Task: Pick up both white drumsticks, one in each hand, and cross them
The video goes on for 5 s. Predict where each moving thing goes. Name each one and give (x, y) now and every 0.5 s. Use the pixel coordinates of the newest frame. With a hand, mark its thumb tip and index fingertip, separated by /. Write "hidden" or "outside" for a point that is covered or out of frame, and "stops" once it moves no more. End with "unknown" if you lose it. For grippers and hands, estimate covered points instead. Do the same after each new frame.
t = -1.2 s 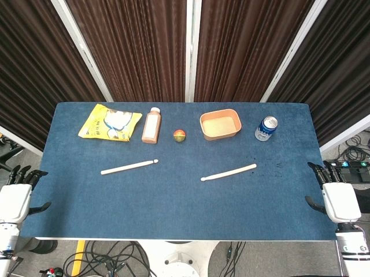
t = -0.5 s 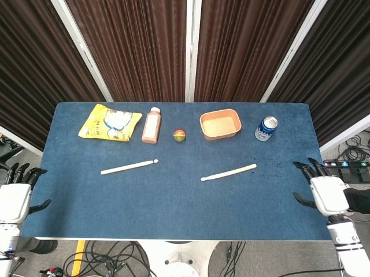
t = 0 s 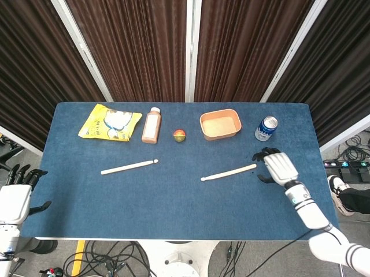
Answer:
white wooden drumstick: (229, 173) (229, 173) (229, 173) (229, 173) (232, 168) (241, 158) (250, 151) (250, 153) (251, 153) (251, 154) (253, 159)
left robot hand: (51, 202)/(47, 173) (51, 202)/(48, 173) (51, 202)/(47, 173) (50, 203)/(47, 173) (66, 192)/(66, 164) (96, 179)/(100, 158) (116, 175)/(120, 163) (111, 173)/(116, 164) (110, 173)/(114, 165) (110, 173)/(114, 165) (113, 173)/(117, 165)
right robot hand: (258, 175)/(253, 159) (247, 174)/(242, 163) (245, 173)/(240, 164) (243, 172)/(239, 164) (247, 169)/(245, 162) (259, 162)/(257, 154) (268, 156)/(267, 149) (267, 158)/(266, 151) (267, 158)/(267, 151) (268, 159)/(267, 152) (269, 164)/(268, 157)

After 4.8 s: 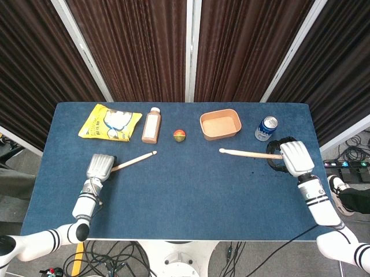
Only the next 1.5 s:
white wooden drumstick: (130, 162) (135, 159) (164, 163) (180, 164)
white wooden drumstick: (252, 155) (253, 164) (217, 177) (196, 179)
left robot hand: (110, 172)/(115, 164) (117, 174)/(119, 166) (144, 175)/(147, 168) (159, 175)/(162, 168)
right robot hand: (268, 160)/(268, 152) (269, 171)/(269, 164) (231, 185)/(231, 177) (210, 187)/(210, 179)

